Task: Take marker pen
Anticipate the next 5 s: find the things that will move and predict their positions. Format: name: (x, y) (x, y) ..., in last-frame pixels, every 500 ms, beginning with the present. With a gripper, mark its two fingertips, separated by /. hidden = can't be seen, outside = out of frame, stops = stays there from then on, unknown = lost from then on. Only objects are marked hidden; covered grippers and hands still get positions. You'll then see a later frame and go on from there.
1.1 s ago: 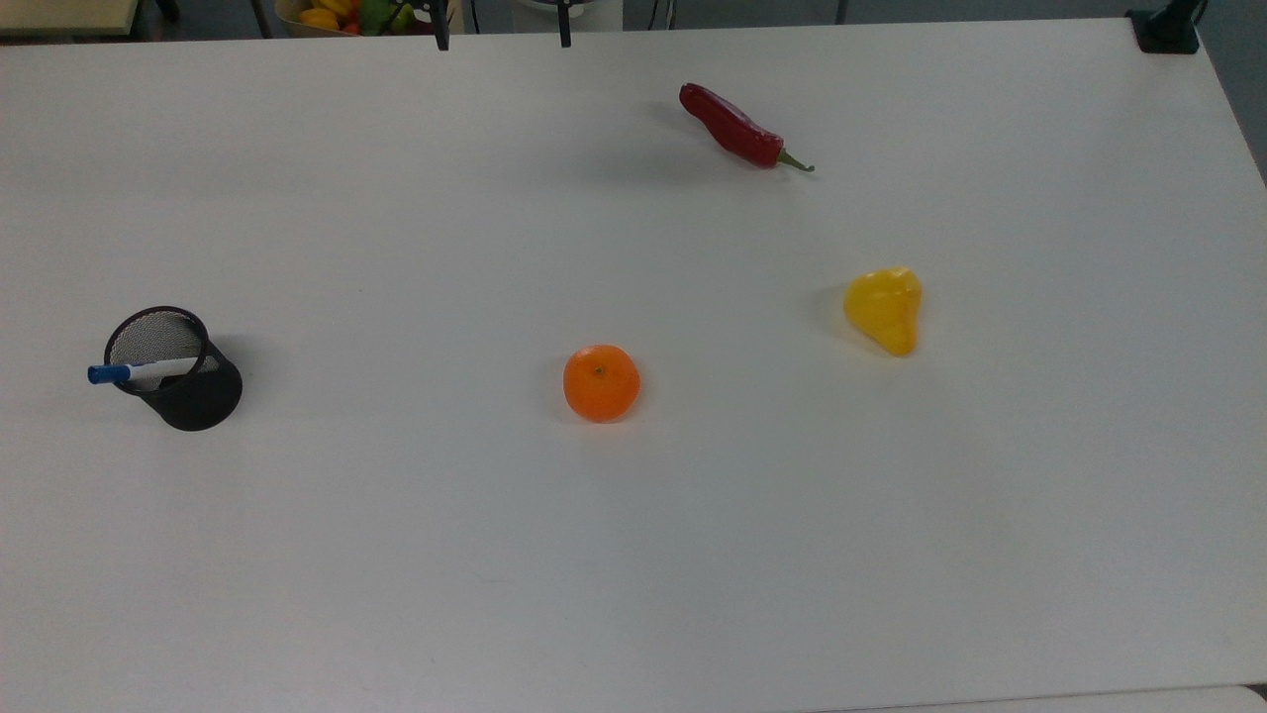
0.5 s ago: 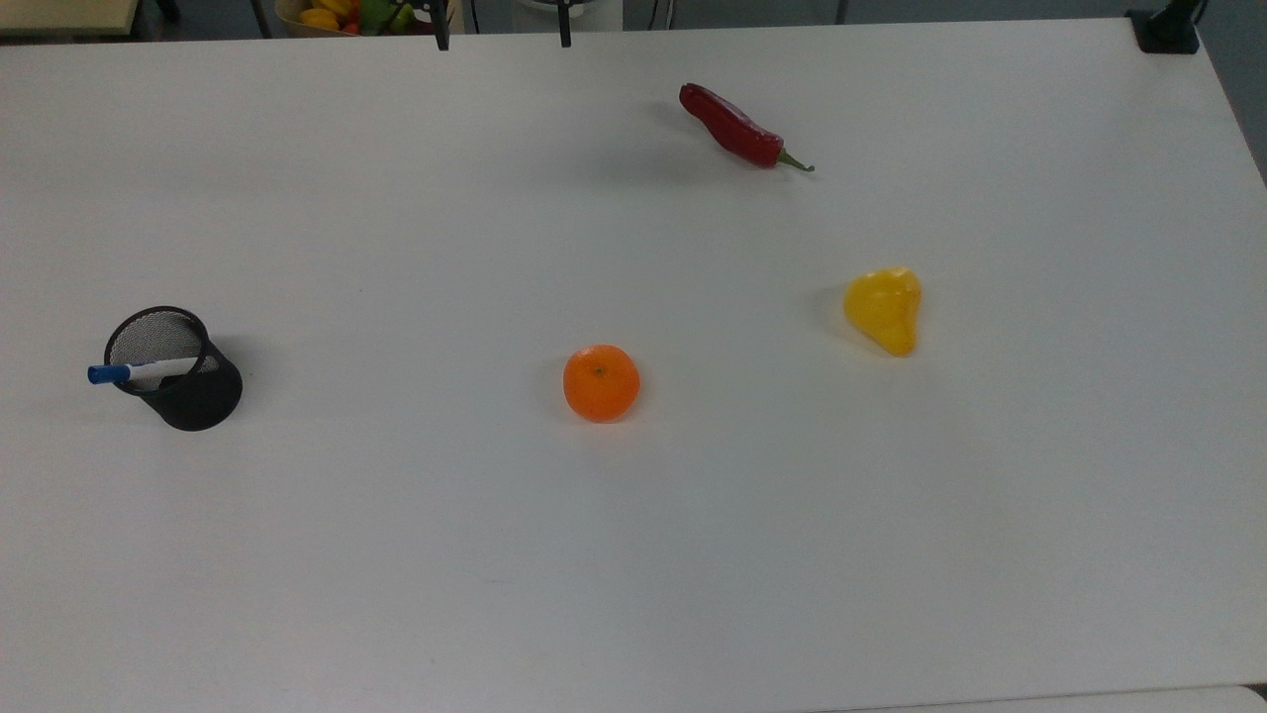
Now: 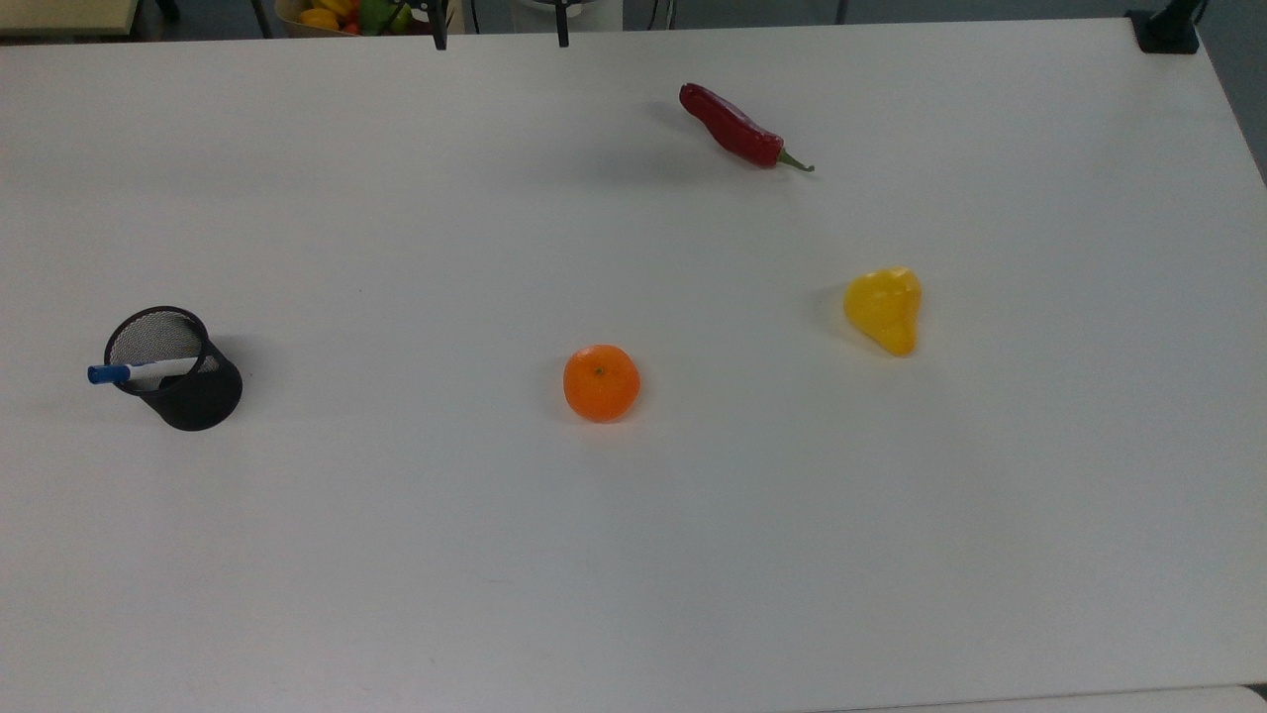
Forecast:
white marker pen with blue cap: (156, 368) (156, 368) (156, 368) (156, 368) (156, 368) (156, 368) (156, 368) (156, 368) (159, 371) (141, 368) (102, 342)
gripper: (448, 50)/(558, 46) (436, 43)/(547, 41) (327, 48)/(442, 58) (146, 104)/(253, 131) (98, 196)/(168, 223) (68, 282)/(123, 314) (77, 346)/(124, 379) (90, 371)/(136, 404) (96, 386)/(131, 411) (99, 396)/(112, 405) (32, 357)/(44, 366)

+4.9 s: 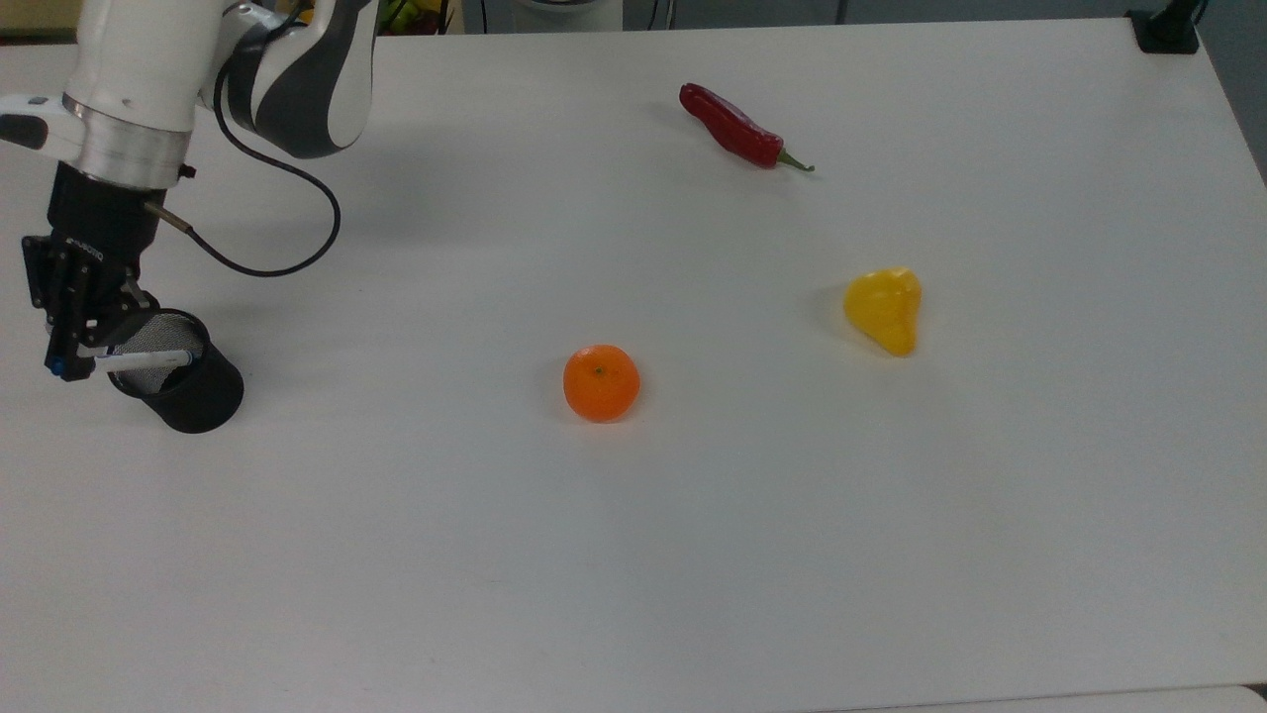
white marker pen with blue cap: (121, 362) (63, 285) (136, 196) (359, 109) (522, 90) (604, 139) (625, 203) (632, 249) (635, 266) (640, 269) (650, 267)
gripper: (61, 378)/(73, 388) outside (48, 182)/(63, 189) (312, 124)/(331, 128) (515, 137)/(535, 138) (612, 208)/(630, 207) (630, 281)/(646, 280) (640, 321)/(656, 320) (608, 318)/(686, 312) (572, 260)/(665, 255) (508, 63)/(612, 62)

